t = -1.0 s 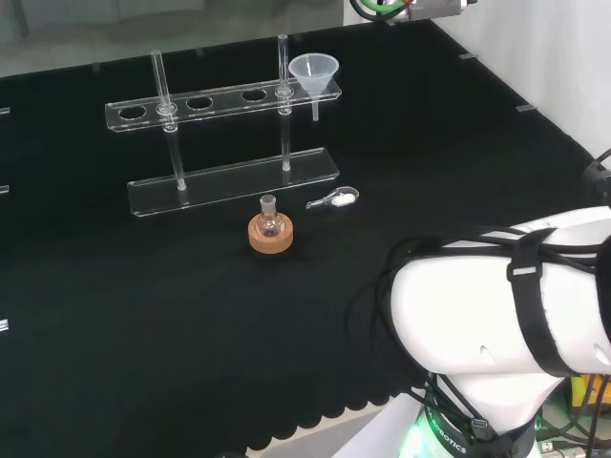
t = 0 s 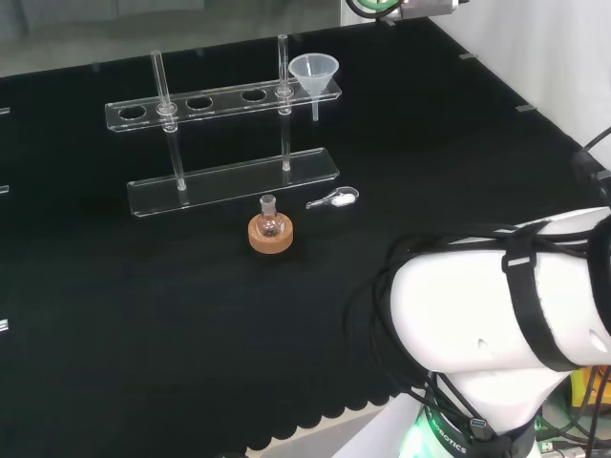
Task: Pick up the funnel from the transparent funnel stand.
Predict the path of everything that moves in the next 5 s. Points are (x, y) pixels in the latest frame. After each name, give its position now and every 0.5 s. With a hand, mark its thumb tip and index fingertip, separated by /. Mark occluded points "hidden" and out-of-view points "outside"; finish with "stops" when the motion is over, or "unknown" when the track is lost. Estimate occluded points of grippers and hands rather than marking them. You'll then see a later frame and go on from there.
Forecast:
five-fingered robot hand: outside outside outside (290, 10)/(329, 2) (285, 40)/(322, 15) (292, 63)/(318, 29) (298, 79)/(316, 41) (301, 87)/(316, 49) (302, 90)/(315, 52) (303, 91)/(314, 53) (303, 92)/(311, 54)

